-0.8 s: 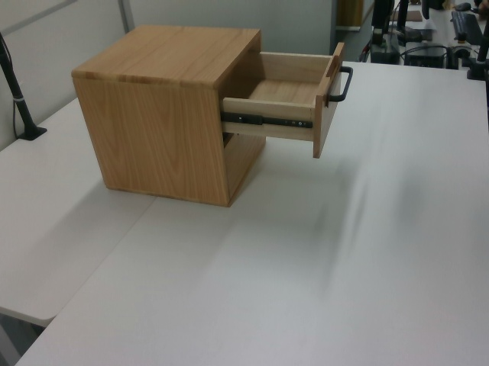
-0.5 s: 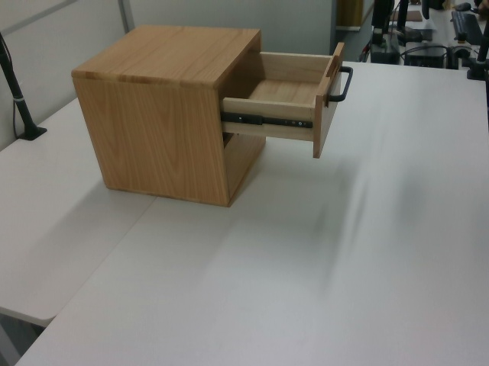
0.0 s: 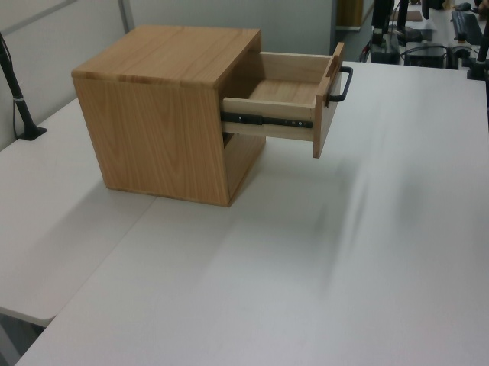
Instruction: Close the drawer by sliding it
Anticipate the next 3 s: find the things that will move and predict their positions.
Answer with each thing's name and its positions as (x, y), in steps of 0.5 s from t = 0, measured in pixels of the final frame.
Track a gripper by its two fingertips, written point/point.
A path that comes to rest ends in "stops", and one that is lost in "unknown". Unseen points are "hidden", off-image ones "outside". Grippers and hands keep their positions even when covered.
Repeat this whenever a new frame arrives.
wooden drawer with black handle: (278, 98) (278, 98) (278, 98) (251, 95) (210, 92) (198, 91) (192, 91)
gripper: (383, 33)/(377, 44) (380, 55)/(379, 58) (366, 83)/(366, 85) (326, 94)/(325, 95) (280, 89)/(278, 90) (255, 90)/(253, 91) (273, 84)/(268, 87)

